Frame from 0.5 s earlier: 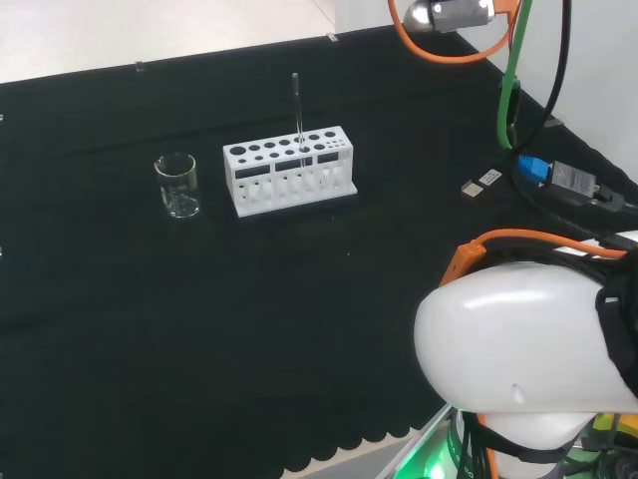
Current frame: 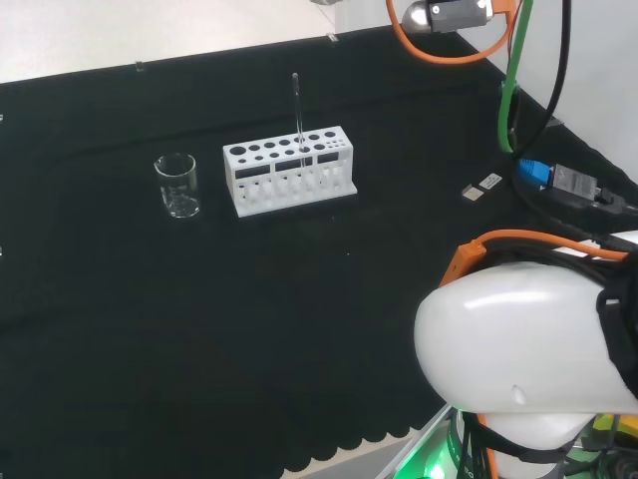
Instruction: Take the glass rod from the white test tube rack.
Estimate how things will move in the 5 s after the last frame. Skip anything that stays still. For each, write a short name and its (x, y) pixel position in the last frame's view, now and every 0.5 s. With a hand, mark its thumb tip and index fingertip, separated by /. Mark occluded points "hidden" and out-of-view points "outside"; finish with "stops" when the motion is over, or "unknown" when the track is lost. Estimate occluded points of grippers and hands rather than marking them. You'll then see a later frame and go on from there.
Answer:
robot hand: outside outside outside outside outside outside outside (261, 9)/(270, 0) (261, 15)/(270, 0) (264, 26)/(273, 0) (271, 38)/(280, 5)

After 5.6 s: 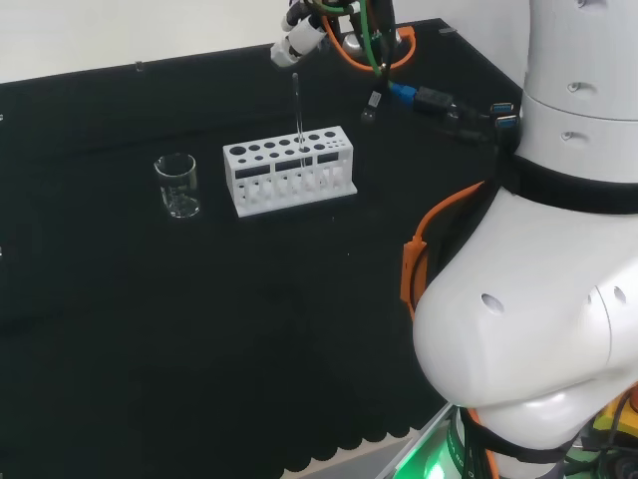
clear glass rod: (300, 130) (300, 130) (300, 130) (300, 130) (300, 130) (300, 130) (301, 130) (303, 121) (301, 105) (298, 90) (296, 75)
robot hand: (279, 57)/(287, 25) (280, 66)/(288, 38) (278, 73)/(287, 48) (278, 86)/(286, 64) (285, 100)/(286, 81) (291, 104)/(286, 94) (302, 103)/(295, 101) (308, 96)/(301, 94) (306, 82)/(299, 80) (303, 69)/(296, 66) (301, 55)/(294, 52)

